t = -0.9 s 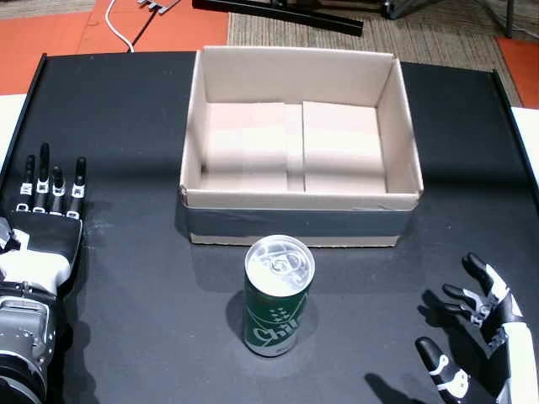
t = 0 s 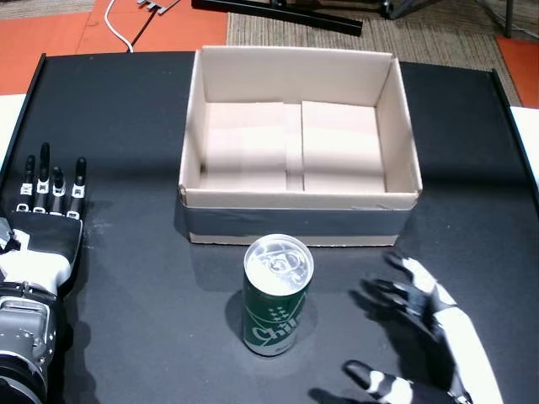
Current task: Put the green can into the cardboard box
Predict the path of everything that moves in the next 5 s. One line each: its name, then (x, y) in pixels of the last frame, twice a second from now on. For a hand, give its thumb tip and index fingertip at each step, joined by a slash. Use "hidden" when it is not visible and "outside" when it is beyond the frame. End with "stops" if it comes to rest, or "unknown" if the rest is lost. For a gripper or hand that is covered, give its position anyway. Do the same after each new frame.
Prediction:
green soda can: (276, 295) (276, 295) (276, 295) (274, 292) (272, 288) (268, 282) (259, 276) (269, 215) (293, 87) hidden hidden
left robot hand: (0, 178)/(31, 157) (0, 170)/(35, 149) (0, 169)/(37, 148) (0, 168)/(39, 149) (0, 165)/(41, 146) (0, 163)/(42, 142) (0, 162)/(42, 141) (0, 162)/(43, 140) (3, 160)/(46, 143) (4, 158)/(47, 139) (6, 155)/(50, 135)
right robot hand: (345, 365)/(387, 255) (291, 329)/(299, 227) (274, 300)/(267, 213) (242, 322)/(237, 230) (221, 334)/(218, 258) (217, 328)/(217, 287) (213, 310)/(221, 291) (248, 284)/(238, 178) (286, 139)/(215, 52) outside outside

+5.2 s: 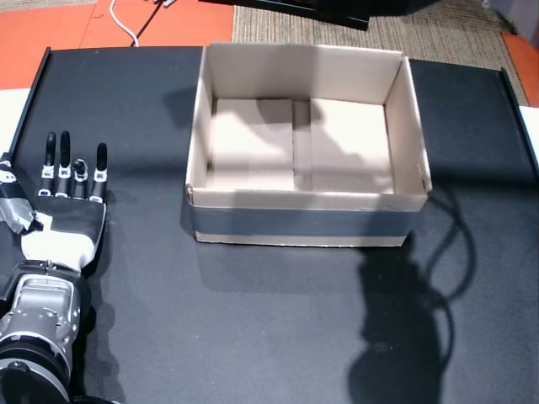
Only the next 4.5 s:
green soda can: hidden (351, 8) (342, 56) (332, 92) (317, 110) (294, 120) (271, 130) (264, 133) stops
left robot hand: (7, 154)/(52, 133) (11, 154)/(56, 139) (16, 155)/(60, 138) (17, 155)/(62, 137) (18, 155)/(62, 137) (18, 156)/(62, 139) (18, 156)/(62, 140) (9, 158)/(51, 139) (4, 160)/(46, 140) (1, 163)/(43, 143)
right robot hand: outside (340, 57)/(337, 0) (317, 98)/(319, 36) (302, 128)/(307, 72) (299, 133)/(307, 74) (297, 122)/(312, 57) (294, 112)/(316, 40) (374, 24)/(424, 7) (403, 144)/(471, 94) (414, 321)/(498, 211)

